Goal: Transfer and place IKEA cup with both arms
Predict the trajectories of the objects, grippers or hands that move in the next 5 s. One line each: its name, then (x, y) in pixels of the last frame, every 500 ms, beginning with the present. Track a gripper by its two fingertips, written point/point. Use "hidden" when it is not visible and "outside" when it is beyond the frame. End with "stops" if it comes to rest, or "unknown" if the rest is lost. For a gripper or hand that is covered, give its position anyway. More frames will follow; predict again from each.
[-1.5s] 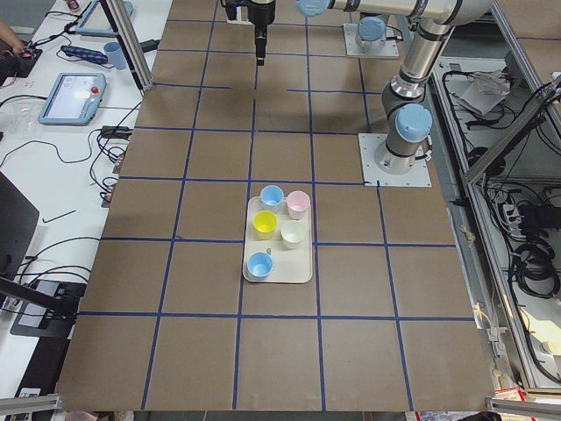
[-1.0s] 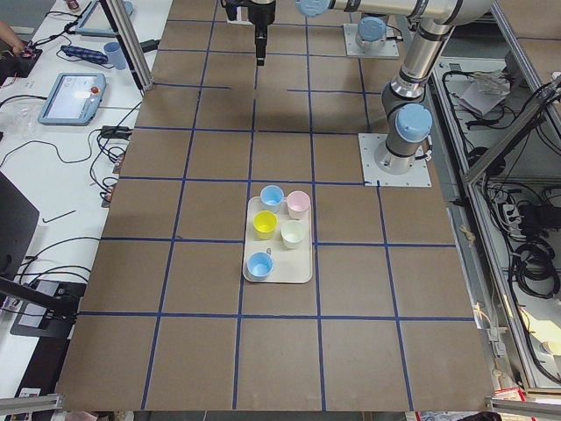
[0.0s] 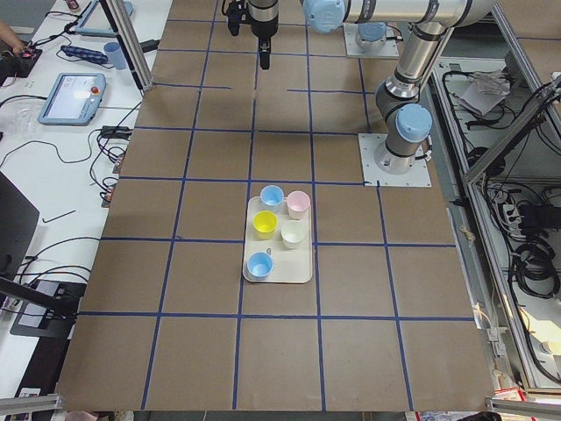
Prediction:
black gripper: (265, 69)/(265, 63) (266, 64)/(266, 56) (267, 58)/(267, 48) (270, 50)/(270, 39) (275, 40)/(275, 29) (280, 30)/(280, 18) (283, 23)/(283, 10) (281, 19)/(281, 6) (280, 16)/(280, 4) stops

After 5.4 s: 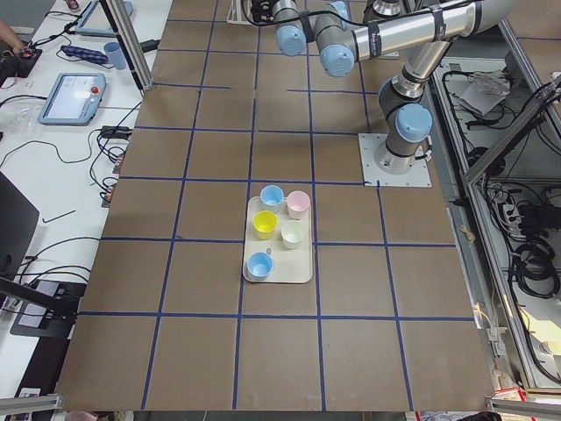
grey cup: hidden hidden hidden hidden hidden hidden (281, 141) (288, 186) (295, 230) hidden hidden
black gripper: (280, 11)/(280, 3) (280, 13)/(280, 4) (281, 14)/(281, 6) (281, 16)/(281, 7) (280, 59)/(280, 50) (278, 104)/(279, 96) (280, 150)/(281, 141) (286, 198)/(288, 187) (293, 245)/(294, 233) (288, 269)/(291, 254) (284, 292)/(288, 275)

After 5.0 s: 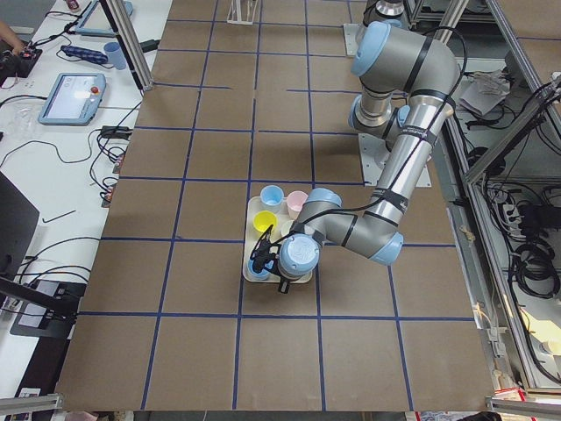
black gripper: (284, 292)/(288, 275) (285, 292)/(289, 274) (286, 292)/(289, 274) (284, 290)/(288, 272) (280, 281)/(284, 262) (269, 218)/(272, 204) (258, 155)/(259, 145) (261, 118)/(262, 110) (266, 85)/(266, 78) (266, 66)/(266, 60) (262, 68)/(262, 61)

